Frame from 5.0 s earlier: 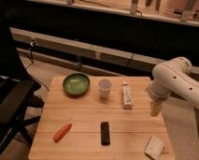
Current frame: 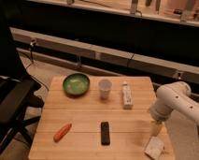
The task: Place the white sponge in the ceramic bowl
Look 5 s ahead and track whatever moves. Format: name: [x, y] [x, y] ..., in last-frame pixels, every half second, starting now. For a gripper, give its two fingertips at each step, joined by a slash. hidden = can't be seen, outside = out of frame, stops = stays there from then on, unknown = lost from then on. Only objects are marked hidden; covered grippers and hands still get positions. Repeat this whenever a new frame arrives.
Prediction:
white sponge: [154, 148] [154, 148] [154, 148] [154, 148] [154, 148] [154, 148] [154, 148] [154, 146] [153, 144] [152, 142] [152, 139]
robot's right gripper: [153, 136]/[149, 114] [153, 138]/[149, 116] [153, 140]/[149, 118] [153, 140]/[149, 119] [152, 141]/[149, 120] [151, 142]/[148, 121] [152, 144]/[148, 122] [156, 149]/[153, 127] [156, 155]/[153, 136] [154, 147]/[154, 142] [154, 147]/[154, 142]

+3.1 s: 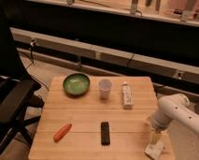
white sponge: [154, 148] [154, 146] [153, 143] [152, 141] [151, 139] [150, 136] [148, 133] [146, 130] [144, 127] [143, 123] [141, 120]
robot's right gripper: [153, 144]/[149, 123] [156, 151]/[153, 129] [155, 154]/[153, 138] [154, 146]/[154, 143] [154, 147]/[154, 142] [155, 147]/[154, 143] [153, 144]/[152, 140] [151, 141]/[151, 137] [149, 137]/[149, 133] [148, 133]/[147, 129] [146, 129]/[145, 125]

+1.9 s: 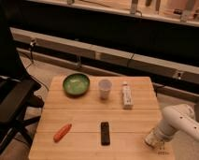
white sponge: [152, 139] [150, 136] [148, 133] [146, 130] [145, 127] [143, 124] [141, 121] [139, 118] [138, 115] [136, 112] [134, 109]
robot's right gripper: [154, 147]/[154, 142] [155, 147]/[154, 143] [153, 144]/[153, 140] [152, 142]/[151, 137] [150, 139]/[149, 135] [149, 134]/[148, 130] [147, 130]/[145, 126] [143, 125]/[142, 121] [139, 120]/[137, 116] [137, 117]/[136, 114] [135, 114]/[133, 110]

